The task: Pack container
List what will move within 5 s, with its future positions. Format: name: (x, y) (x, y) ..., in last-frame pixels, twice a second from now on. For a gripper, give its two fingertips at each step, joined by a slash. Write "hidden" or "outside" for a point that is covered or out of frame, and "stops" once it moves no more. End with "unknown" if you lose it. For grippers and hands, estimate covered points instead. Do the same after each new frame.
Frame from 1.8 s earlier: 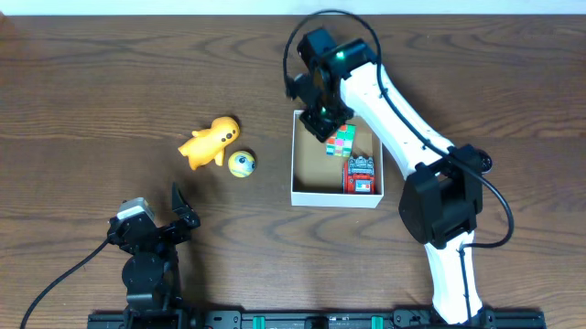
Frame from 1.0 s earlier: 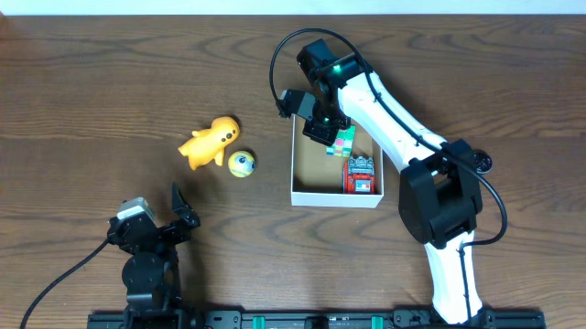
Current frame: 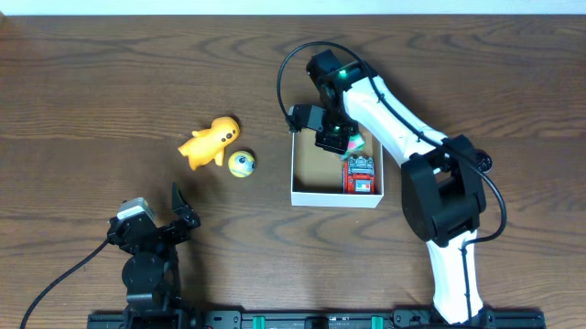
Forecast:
multicolored puzzle cube: (350, 142) (359, 140) stops
robot's right gripper: (328, 146)/(328, 146) (341, 139)/(341, 139) (342, 128)/(342, 128) (374, 82)/(397, 70) (478, 102)/(527, 108) (485, 126)/(526, 148) (464, 150)/(501, 173) (464, 151)/(498, 173) (465, 149)/(498, 170) (465, 154)/(496, 175) (468, 155)/(490, 170)

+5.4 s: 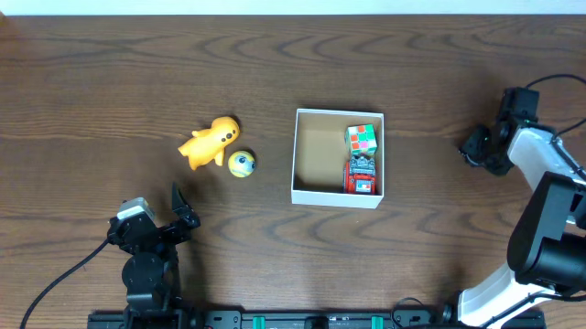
small black round cap: (475, 155) hidden hidden hidden hidden hidden (360, 139) stops
robot's right gripper: (468, 146)/(487, 158) (435, 101)/(457, 106) (349, 94)/(371, 87) (348, 121)/(370, 110) (352, 140)/(374, 129) (352, 140)/(375, 129) (355, 131)/(380, 120) (399, 96)/(436, 92) (454, 91)/(504, 96) (461, 92)/(511, 97) (461, 92)/(511, 97)

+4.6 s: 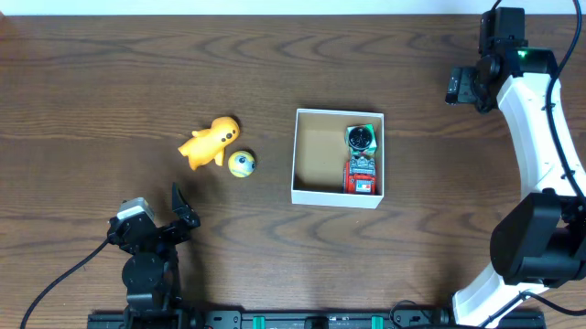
orange animal toy: (210, 143) (210, 143) (210, 143) (210, 143) (210, 143) (210, 143) (210, 143) (210, 143) (207, 142) (200, 51) (274, 69)
robot's left gripper: (128, 203)/(174, 185) (128, 203)/(174, 185) (121, 195)/(168, 177) (107, 149)/(158, 130) (164, 85)/(211, 89) (182, 90)/(225, 103) (187, 115)/(224, 139) (196, 131)/(225, 150) (204, 138)/(205, 139) (195, 56)/(196, 57) (272, 70)/(273, 71)

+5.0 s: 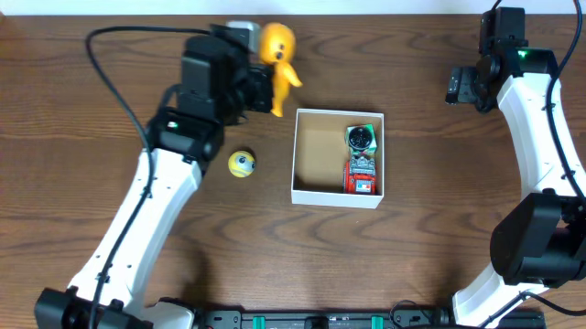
orange animal toy: (274, 69) (320, 111) (322, 137) (320, 158) (324, 160) stops
robot's left gripper: (272, 70)/(273, 71) (317, 112)/(318, 112) (325, 145)/(326, 145) (309, 147)/(327, 147) (301, 131)/(324, 130) (224, 149)/(258, 140) (207, 154)/(242, 146) (224, 155)/(253, 148) (225, 163)/(253, 156) (235, 165)/(244, 164) (237, 130)/(246, 128)

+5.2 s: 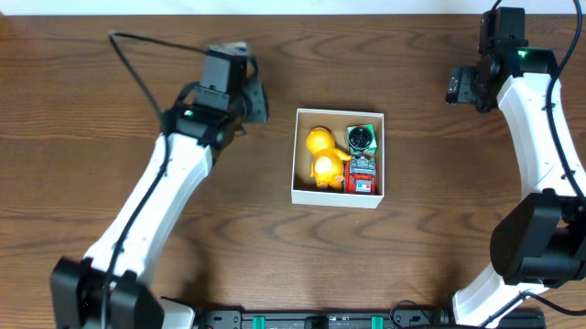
yellow ball with eye: hidden (287, 97) (307, 115) hidden hidden (309, 150) stops
robot's left gripper: (250, 90)/(260, 90) (283, 92)/(292, 94) (311, 117)/(319, 120) (317, 121)/(325, 124) (310, 119)/(338, 133) (298, 111)/(334, 127) (222, 98)/(259, 90) (155, 105)/(193, 84) stops

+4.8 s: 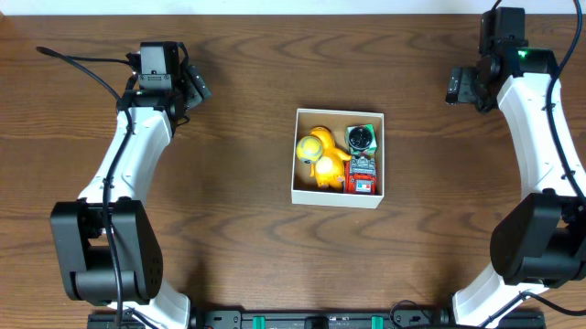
robot's right gripper: (461, 92)/(512, 97) (461, 92)/(512, 97) (475, 56)/(531, 66) (509, 90)/(578, 106) (468, 157)/(523, 170) (452, 174)/(506, 181) (439, 177)/(490, 180) (432, 181)/(483, 182) stops

